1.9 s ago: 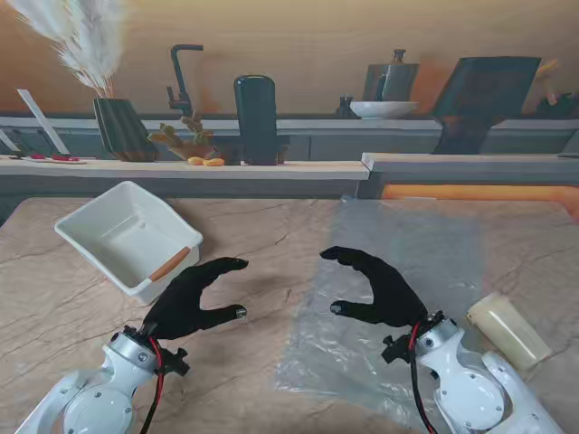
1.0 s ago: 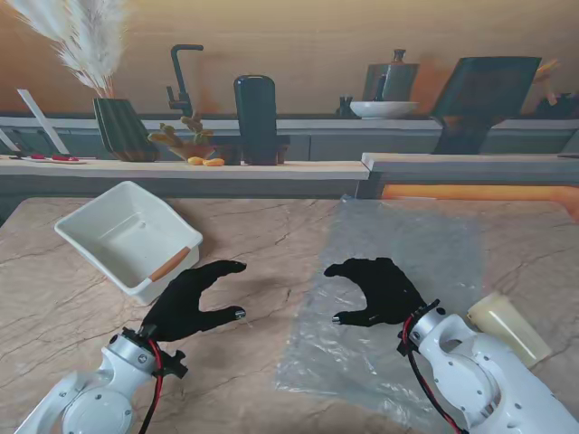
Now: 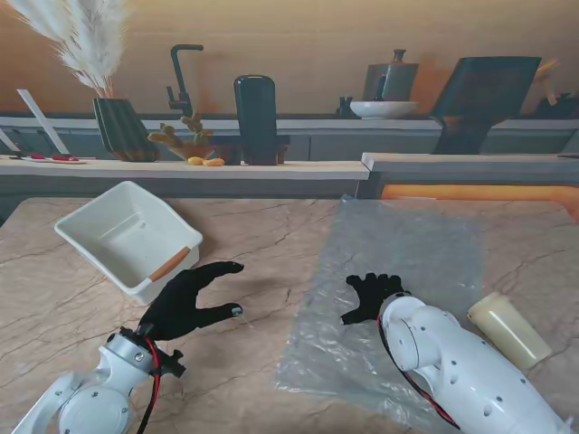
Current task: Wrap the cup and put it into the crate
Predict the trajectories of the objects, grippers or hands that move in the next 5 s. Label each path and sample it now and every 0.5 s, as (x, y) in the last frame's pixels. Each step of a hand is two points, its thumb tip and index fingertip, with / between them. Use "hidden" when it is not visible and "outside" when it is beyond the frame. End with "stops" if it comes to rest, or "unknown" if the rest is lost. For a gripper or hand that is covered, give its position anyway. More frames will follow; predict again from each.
translucent blue plastic sheet: (391, 306) (365, 299) (344, 294) (328, 291) (316, 289) (313, 289) (311, 292) (308, 297) stops
right hand: (342, 320)/(347, 279) (318, 316)/(320, 272) (298, 313)/(294, 271) (277, 312)/(266, 278) (261, 309)/(248, 280) (256, 305)/(247, 276) (258, 301)/(252, 271) (260, 293)/(256, 261) (277, 281)/(271, 244) (325, 287)/(317, 244) (417, 306)/(416, 259)

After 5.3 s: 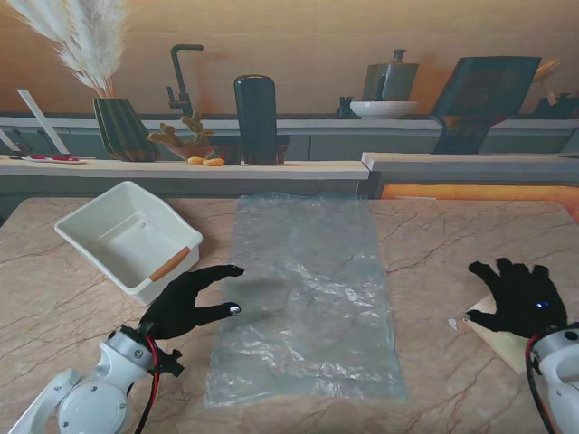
cream cup: (508, 333) (506, 333) (504, 332) (470, 335) (388, 330) (317, 327) (316, 332) stops
left hand: (239, 309)/(242, 271) (241, 310)/(244, 272) (241, 309)/(243, 272) (240, 309)/(243, 273) (236, 309)/(237, 272) (234, 313)/(232, 275) (236, 342)/(238, 303) (247, 387)/(252, 341) (263, 393)/(268, 347) (266, 395)/(271, 352) (266, 377)/(275, 352)
right hand: (467, 316)/(470, 267) (481, 339)/(493, 292) (471, 341)/(493, 293) (438, 352)/(443, 294) (365, 352)/(358, 296) (302, 353)/(284, 300) (300, 358)/(280, 310) (298, 356)/(280, 309) stops

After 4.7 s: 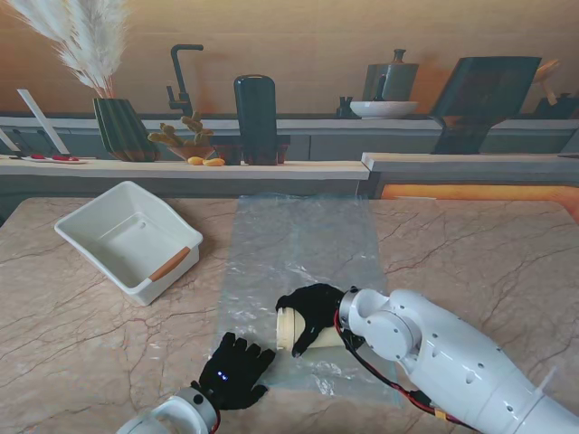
cream cup: (314, 329) (315, 332) (316, 334) (316, 334) (316, 334) (316, 331) (316, 328) (317, 324) (318, 321) stops
translucent blue plastic sheet: (305, 298) (306, 295) (307, 292) (307, 292) (308, 292) (308, 288) (308, 285) (308, 281) (307, 277) (305, 275) (304, 272)
left hand: (266, 389)/(273, 354) (266, 366)/(276, 351) (269, 357)/(279, 338) (271, 358)/(281, 339) (272, 358)/(282, 339) (271, 352)/(280, 331) (272, 344)/(280, 323) (277, 333)/(281, 312) (279, 325)/(279, 301) (282, 325)/(283, 296) (294, 331)/(300, 300)
right hand: (295, 354)/(277, 307) (294, 356)/(280, 309) (292, 354)/(281, 310) (291, 347)/(279, 305) (289, 340)/(277, 299) (296, 333)/(282, 288) (302, 355)/(292, 295) (307, 345)/(292, 295) (310, 336)/(291, 295) (310, 326)/(291, 293) (310, 316)/(293, 288)

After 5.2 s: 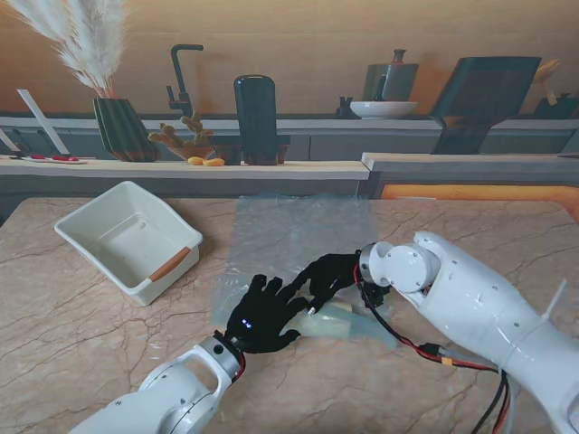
cream cup: (317, 317) (317, 313) (317, 308) (317, 305) (317, 304) (314, 301) stops
translucent blue plastic sheet: (304, 271) (303, 269) (301, 267) (297, 266) (292, 268) (287, 267) (284, 267) (285, 269) (285, 269) (283, 272) (282, 277)
left hand: (299, 334)/(306, 301) (300, 327)/(308, 289) (302, 319)/(308, 282) (307, 316)/(305, 280) (311, 314)/(303, 281) (309, 308)/(297, 278) (298, 317)/(297, 277) (297, 323)/(306, 285) (299, 316)/(306, 281) (302, 307)/(300, 278) (299, 308)/(296, 282)
right hand: (310, 312)/(293, 287) (314, 297)/(304, 279) (322, 283)/(315, 259) (331, 300)/(316, 263) (333, 324)/(318, 280) (324, 322)/(306, 279) (322, 320)/(302, 278) (325, 322)/(305, 281) (324, 314)/(311, 278) (323, 312)/(312, 275) (323, 321)/(308, 278)

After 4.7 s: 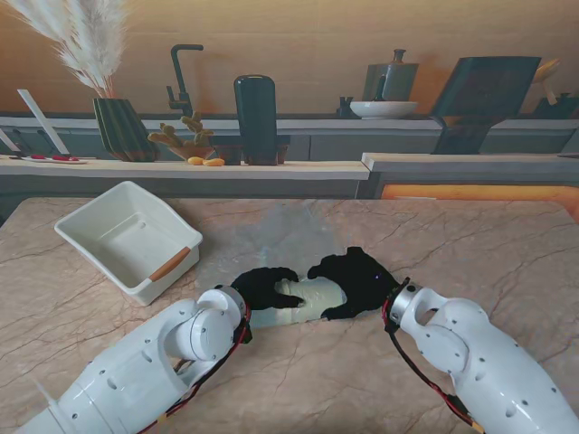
cream cup: (310, 299) (310, 304) (309, 309) (309, 314) (315, 315) (313, 308) (311, 302) (307, 297) (306, 306) (309, 316) (312, 315)
translucent blue plastic sheet: (282, 275) (283, 279) (283, 283) (283, 287) (288, 289) (286, 287) (282, 284) (279, 284) (277, 295) (279, 307) (287, 307)
left hand: (303, 303)/(298, 278) (296, 312)/(294, 284) (289, 322)/(291, 290) (283, 333)/(289, 297) (291, 332)/(309, 293) (294, 324)/(304, 286) (297, 317)/(299, 279) (296, 309)/(295, 276) (289, 322)/(292, 289) (291, 344)/(303, 307) (294, 339)/(310, 298)
right hand: (323, 316)/(309, 275) (323, 324)/(307, 280) (322, 331)/(304, 286) (322, 338)/(301, 291) (330, 334)/(314, 292) (329, 328)/(312, 285) (327, 321)/(309, 277) (328, 316)/(306, 271) (330, 326)/(303, 283) (332, 336)/(306, 295) (325, 332)/(314, 292)

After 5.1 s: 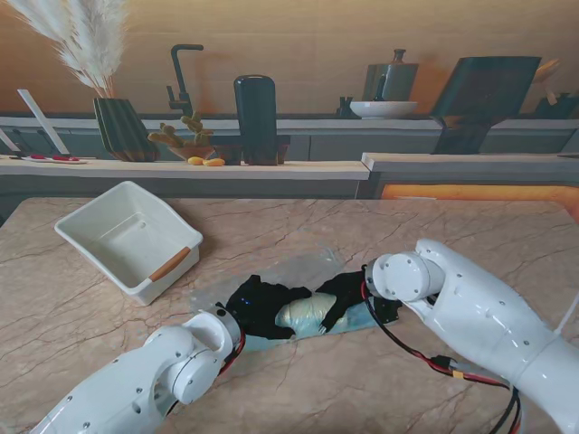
cream cup: (313, 315) (310, 306) (304, 302) (298, 298) (301, 305) (303, 310) (300, 308) (296, 303) (294, 301) (296, 306) (299, 309)
translucent blue plastic sheet: (289, 307) (287, 301) (283, 300) (278, 299) (285, 301) (293, 307) (288, 309) (280, 310) stops
left hand: (294, 335)/(310, 294) (296, 325)/(301, 285) (293, 315)/(292, 282) (288, 304)/(283, 278) (284, 315)/(286, 282) (285, 322)/(291, 288) (284, 314)/(287, 287) (283, 303)/(280, 284) (284, 302)/(280, 284) (292, 324)/(297, 292) (299, 344)/(313, 298)
right hand: (323, 330)/(316, 291) (319, 296)/(316, 264) (320, 301)/(305, 268) (320, 307)/(296, 272) (320, 323)/(300, 281) (324, 326)/(305, 287) (322, 321)/(303, 283) (320, 315)/(299, 278) (318, 312)/(297, 275) (320, 321)/(301, 280) (321, 328)/(305, 285)

